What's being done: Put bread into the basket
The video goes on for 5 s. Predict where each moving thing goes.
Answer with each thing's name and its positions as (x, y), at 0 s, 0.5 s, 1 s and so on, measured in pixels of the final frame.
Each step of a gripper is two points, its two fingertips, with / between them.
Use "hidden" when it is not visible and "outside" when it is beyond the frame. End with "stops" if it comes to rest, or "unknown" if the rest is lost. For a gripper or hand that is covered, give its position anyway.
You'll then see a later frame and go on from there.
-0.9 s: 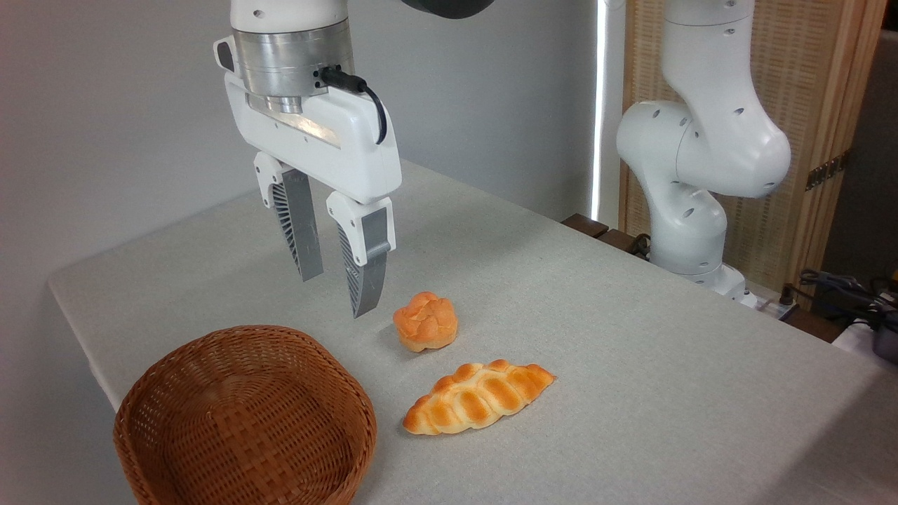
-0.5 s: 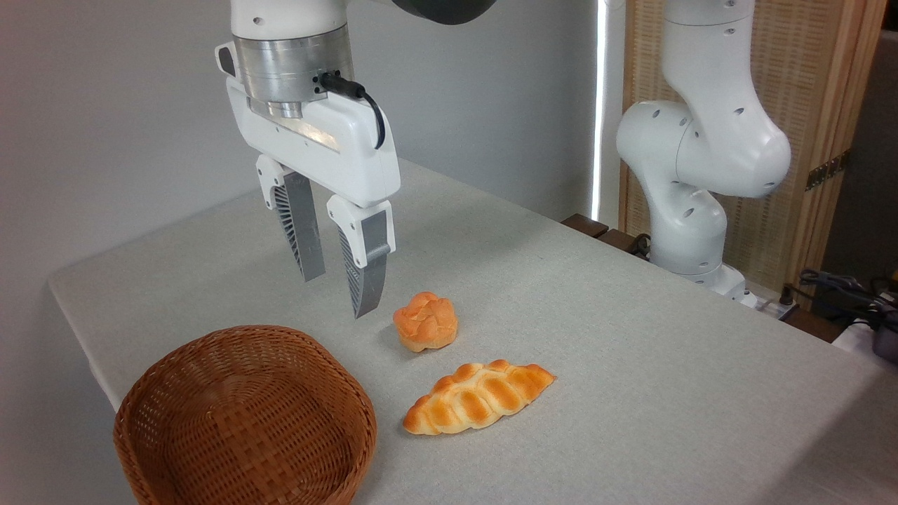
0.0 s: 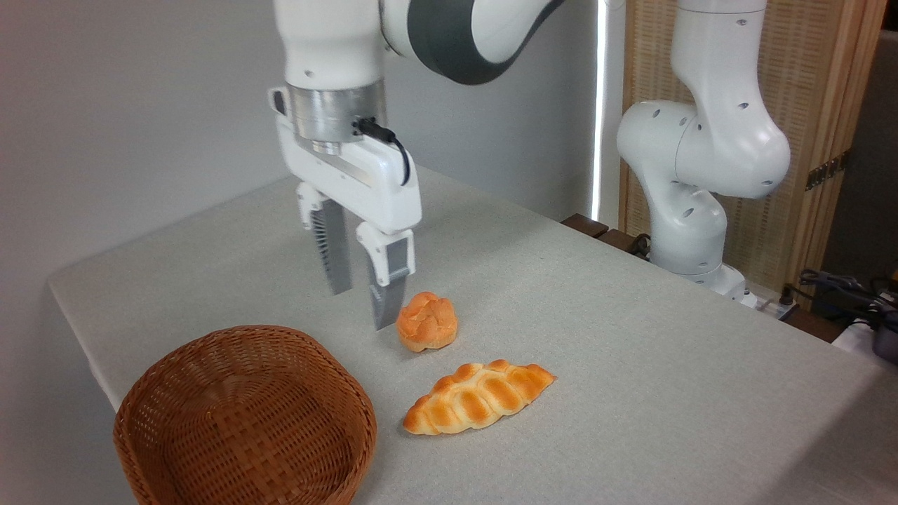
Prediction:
small round bread roll: (425, 321) (425, 321) (429, 318) (434, 324) (359, 292) (256, 357) (210, 397) (207, 404) stops
robot gripper: (342, 290)/(386, 325) (417, 302)/(449, 331) (428, 309)/(457, 335) (436, 318)/(449, 328) (360, 282)/(372, 293) (260, 347)/(268, 361) (214, 368)/(226, 391) (209, 344)/(232, 379) (244, 276)/(279, 314) (312, 256)/(352, 291) (327, 265)/(373, 300)

